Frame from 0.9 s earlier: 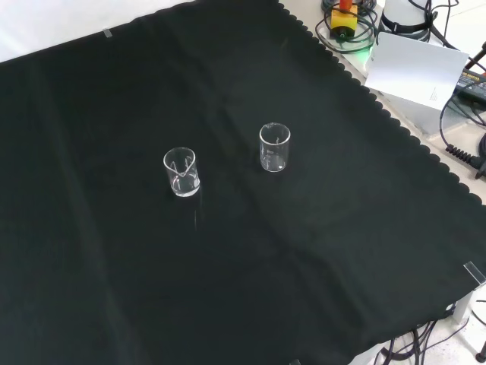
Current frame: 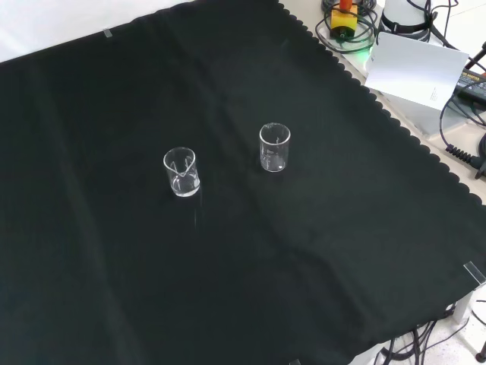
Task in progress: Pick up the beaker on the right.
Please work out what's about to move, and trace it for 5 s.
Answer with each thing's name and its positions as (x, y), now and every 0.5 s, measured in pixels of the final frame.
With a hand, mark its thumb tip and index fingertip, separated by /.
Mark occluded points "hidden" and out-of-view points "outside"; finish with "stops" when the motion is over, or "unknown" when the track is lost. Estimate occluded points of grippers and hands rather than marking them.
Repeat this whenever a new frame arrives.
white and black robot hand: outside outside outside (203, 48)/(149, 38) (195, 86)/(140, 81) (197, 107)/(141, 105) (200, 127)/(142, 130) (203, 143)/(146, 150) (205, 151)/(151, 160) (204, 157)/(151, 167) (204, 163)/(150, 173)

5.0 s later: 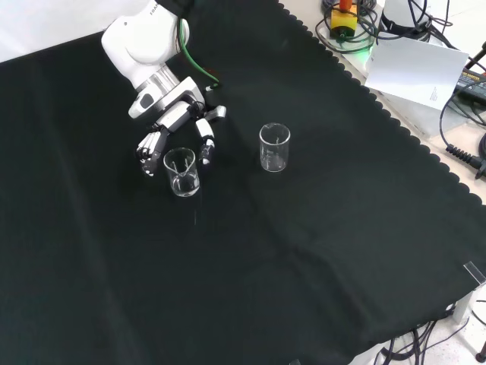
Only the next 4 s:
clear glass beaker with liquid: (181, 172) (181, 172) (181, 172) (184, 171) (184, 167) (183, 142) (182, 117) (202, 93) (218, 73)
white and black robot hand: (204, 163)/(150, 173) (207, 167)/(152, 177) (205, 168)/(158, 178) (204, 171)/(166, 180) (204, 170)/(166, 178) (206, 148)/(163, 150) (207, 126)/(159, 122) (227, 101)/(181, 100) (244, 81)/(197, 82)

